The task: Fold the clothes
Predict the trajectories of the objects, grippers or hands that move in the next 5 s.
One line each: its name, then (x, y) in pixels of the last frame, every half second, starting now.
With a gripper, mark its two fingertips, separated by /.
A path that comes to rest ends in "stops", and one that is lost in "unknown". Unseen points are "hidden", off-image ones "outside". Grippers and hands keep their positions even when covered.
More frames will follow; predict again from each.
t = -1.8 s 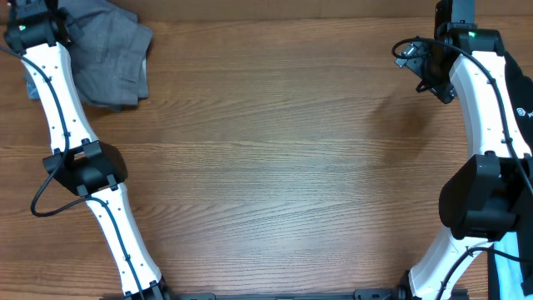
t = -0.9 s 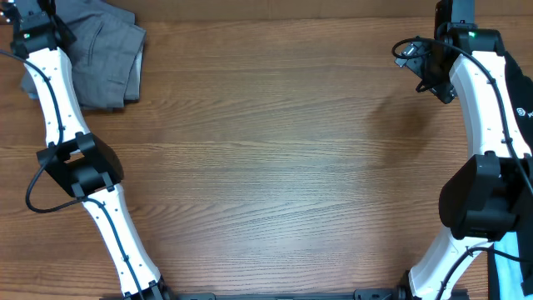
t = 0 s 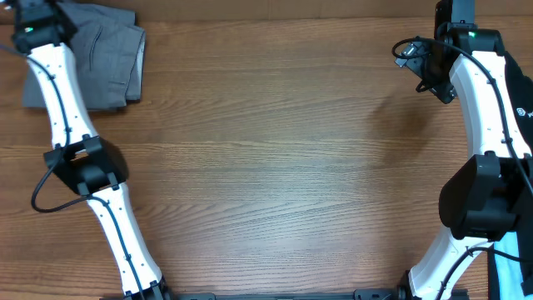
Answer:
robot's left gripper: (41, 30)/(44, 28) (54, 54)/(54, 54) (48, 66)/(48, 66) (79, 19)/(79, 19) (90, 51)/(94, 49) (68, 22)/(105, 10) (64, 21)/(120, 7) (61, 57)/(130, 54) (64, 178)/(143, 189) (79, 222)/(155, 237) (100, 190)/(167, 204)

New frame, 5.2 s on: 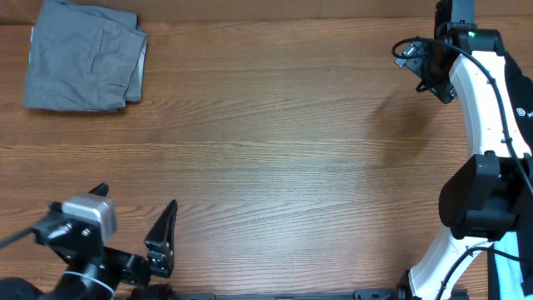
robot's left gripper: (108, 185)/(173, 201) (142, 169)/(196, 188) (131, 168)/(179, 167) (138, 172)/(184, 172) (141, 176)/(187, 176) stops
robot's right gripper: (406, 66)/(439, 91) (407, 66)/(439, 91) (406, 66)/(439, 91) (406, 66)/(439, 91) (406, 66)/(439, 91) (406, 66)/(439, 91) (406, 66)/(439, 91) (421, 37)/(459, 67) (428, 59)/(466, 90) (417, 137)/(448, 162) (414, 155)/(443, 175)

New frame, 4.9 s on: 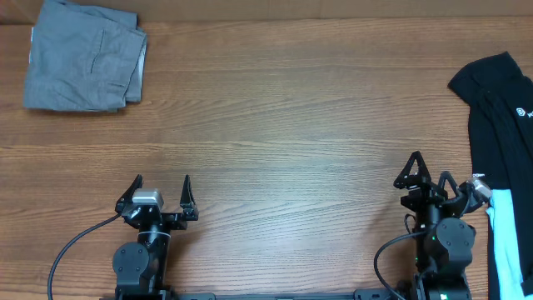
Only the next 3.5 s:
robot's right gripper: (415, 154)/(444, 174) (410, 159)/(442, 176) (404, 161)/(437, 172) (394, 164)/(431, 171) (389, 166)/(427, 171) stops

